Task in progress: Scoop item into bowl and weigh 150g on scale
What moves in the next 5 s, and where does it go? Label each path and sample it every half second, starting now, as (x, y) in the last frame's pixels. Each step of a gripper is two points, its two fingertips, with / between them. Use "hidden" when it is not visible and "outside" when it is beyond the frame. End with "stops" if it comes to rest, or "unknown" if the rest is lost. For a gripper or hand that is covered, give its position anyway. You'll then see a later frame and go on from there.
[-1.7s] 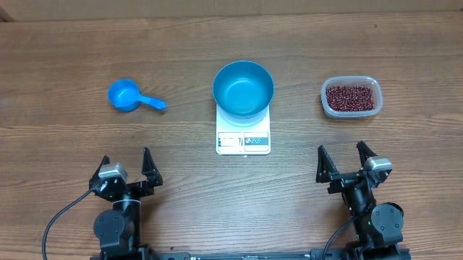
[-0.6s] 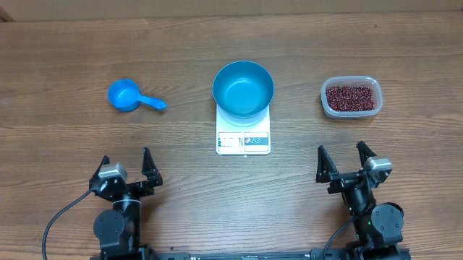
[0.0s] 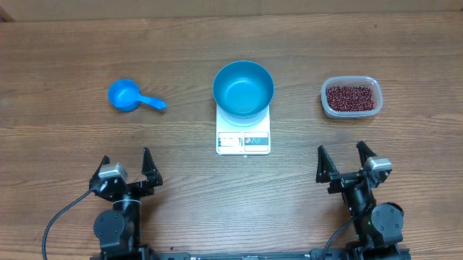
robot's left gripper: (109, 157)/(146, 150) (113, 154)/(150, 149) (97, 125)/(138, 118) (94, 92)/(133, 81) (110, 116)/(137, 92) (124, 107)/(146, 80) (136, 106)/(151, 76) (139, 114)/(154, 87) (142, 112)/(154, 90) (143, 105)/(152, 88) (142, 104)/(150, 89)

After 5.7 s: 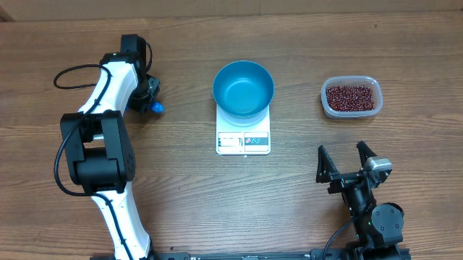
blue plastic scoop: (132, 97) (132, 96) (132, 95) (130, 84) (200, 67) (246, 69) (262, 82) (270, 89) stops
robot's left gripper: (145, 107)/(150, 99) (143, 104)/(148, 97) (144, 102)/(147, 98) (142, 93)/(145, 89) (200, 67)/(203, 64) (249, 82)/(255, 80) (268, 96)/(273, 94) (275, 101)/(280, 99) stops
robot's right gripper: (323, 147)/(359, 143) (323, 147)/(359, 143) (323, 147)/(359, 143) (323, 147)/(359, 143) (323, 147)/(359, 143) (314, 151)/(348, 143) (302, 162)/(305, 163) (306, 155)/(309, 157) (297, 122)/(307, 127) (280, 115)/(286, 117) (280, 112)/(284, 114)

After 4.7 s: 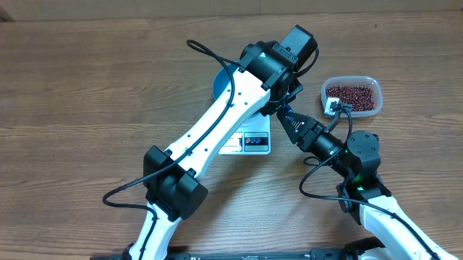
blue plastic scoop: (272, 91) (272, 91) (271, 90) (275, 82) (279, 73) (283, 65) (320, 78) (351, 102) (357, 111) stops
robot's left gripper: (276, 102)/(281, 98) (277, 102)/(281, 98) (277, 102)/(281, 98) (277, 101)/(282, 98) (268, 98)/(304, 79) (209, 72)/(258, 63) (192, 76)/(238, 79) (230, 97)/(231, 98) (249, 119)/(249, 119) (237, 137)/(237, 137) (242, 140)/(242, 140)
robot's right gripper: (280, 113)/(285, 115) (281, 110)/(284, 112) (283, 108)/(285, 110) (284, 109)/(284, 109) (283, 110)/(283, 110) (300, 89)/(300, 89) (344, 110)/(344, 110) (357, 127)/(358, 127) (362, 135)/(362, 135) stops

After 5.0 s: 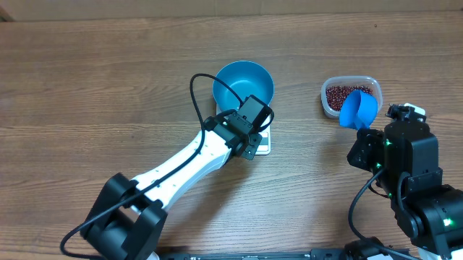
blue plastic scoop: (358, 112) (358, 112) (358, 112) (358, 112) (358, 112) (358, 112) (357, 116) (356, 121) (357, 106) (361, 64) (354, 65)
robot's left gripper: (242, 139)/(242, 139) (248, 138)/(248, 138) (250, 138)/(250, 138) (250, 138)/(250, 138) (249, 140)/(249, 140) (256, 115)/(256, 115) (221, 143)/(221, 143) (204, 136)/(240, 151) stops
robot's right gripper: (363, 134)/(363, 134) (363, 134)/(363, 134) (363, 134)/(363, 134) (363, 134)/(363, 134) (363, 134)/(363, 134) (363, 134)/(363, 134) (362, 136)/(362, 136) (361, 141)/(361, 141) (361, 139)/(361, 139) (363, 82)/(364, 82) (358, 82)/(358, 82)

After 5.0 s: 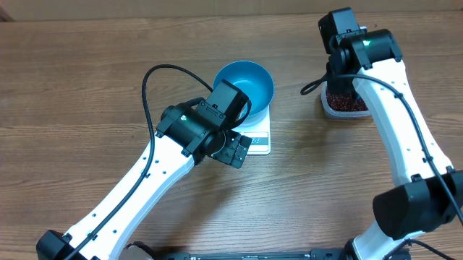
blue plastic scoop: (354, 65) (369, 86) (365, 92) (362, 95) (359, 96) (356, 96) (352, 97) (350, 97) (347, 96) stops
robot's right gripper: (359, 83)/(359, 83) (366, 82)/(366, 82) (363, 85)/(363, 85) (360, 89)/(360, 89) (350, 95)/(350, 95) (344, 100)/(344, 100) (345, 100)/(345, 100) (342, 101)/(342, 101) (339, 100)/(339, 100) stops

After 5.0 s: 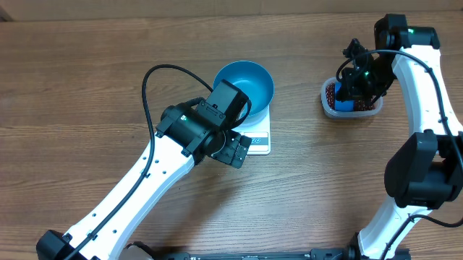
blue plastic scoop: (345, 96) (344, 96) (345, 96) (346, 96) (347, 96) (347, 97) (348, 97) (349, 97) (349, 96) (351, 93) (355, 89)
robot's right gripper: (339, 98)/(339, 98) (344, 96)/(344, 96) (353, 95)/(353, 95) (356, 98)/(356, 98) (357, 99)/(357, 99) (358, 107)/(358, 107) (364, 109)/(364, 109) (364, 107)/(364, 107) (368, 107)/(368, 107) (374, 108)/(375, 108) (380, 106)/(380, 106)

